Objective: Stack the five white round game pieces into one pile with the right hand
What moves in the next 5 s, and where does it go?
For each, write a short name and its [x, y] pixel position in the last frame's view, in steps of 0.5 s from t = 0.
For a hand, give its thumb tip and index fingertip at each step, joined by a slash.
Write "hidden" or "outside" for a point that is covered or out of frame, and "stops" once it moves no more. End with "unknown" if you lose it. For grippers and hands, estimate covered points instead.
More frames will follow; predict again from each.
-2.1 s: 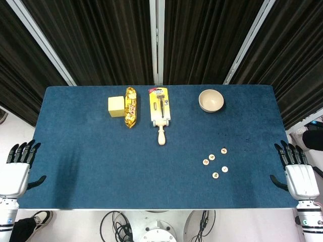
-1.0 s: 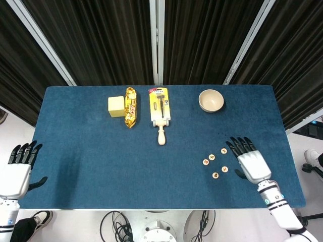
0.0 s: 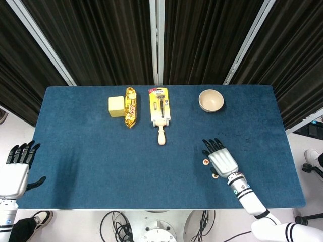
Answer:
white round game piece: [205, 162] [205, 162] [205, 163] [210, 158] [213, 157] stops
right robot hand: [211, 168]/[203, 152] [209, 166]/[204, 156] [208, 166]/[204, 158] [212, 162]/[208, 154] [215, 160]/[212, 153] [215, 160]/[212, 153] [215, 160]/[211, 152] [220, 164]/[216, 155] [228, 170]/[224, 159] [230, 172]/[225, 162] [227, 172]/[223, 163]

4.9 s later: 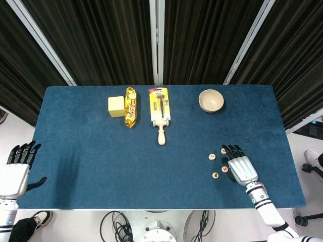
white round game piece: [225, 169] [225, 169] [225, 169] [221, 160] [216, 156] [213, 156] stops
right robot hand: [228, 172]/[223, 162] [226, 173]/[223, 165] [227, 173]/[224, 165] [222, 164]/[219, 156] [217, 160]/[214, 152] [215, 160]/[211, 152] [215, 159]/[211, 151] [219, 177]/[212, 168] [220, 179]/[214, 171] [218, 179]/[213, 171] [217, 175]/[213, 168]

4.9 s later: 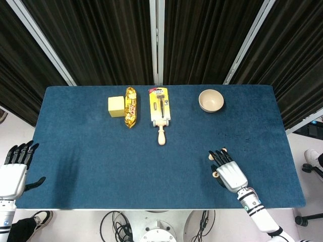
white round game piece: [216, 174] [213, 160] [213, 155] stops
white round game piece: [224, 151] hidden hidden hidden hidden [224, 151] [224, 151] [224, 151] [224, 152] [221, 150] [215, 150]
right robot hand: [218, 178]/[213, 170] [215, 164]/[211, 156] [215, 158]/[210, 151] [215, 158]/[210, 150] [216, 157]/[211, 148] [230, 156]/[225, 145] [230, 157]/[225, 146] [227, 156]/[223, 147] [226, 156]/[223, 148] [223, 154]/[221, 146] [218, 153]/[214, 146]

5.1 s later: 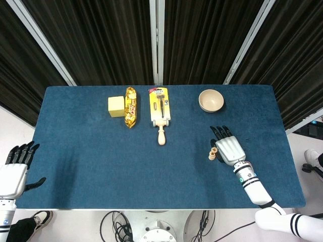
right robot hand: [217, 153]/[212, 146] [216, 155]/[212, 148] [215, 156]/[211, 149] [215, 156]/[211, 148] [215, 156]/[208, 145] [211, 151]/[206, 145] [213, 151]/[209, 148] [214, 152]/[210, 150] [215, 153]/[211, 151] [216, 153]/[211, 150] [223, 154]/[219, 141]

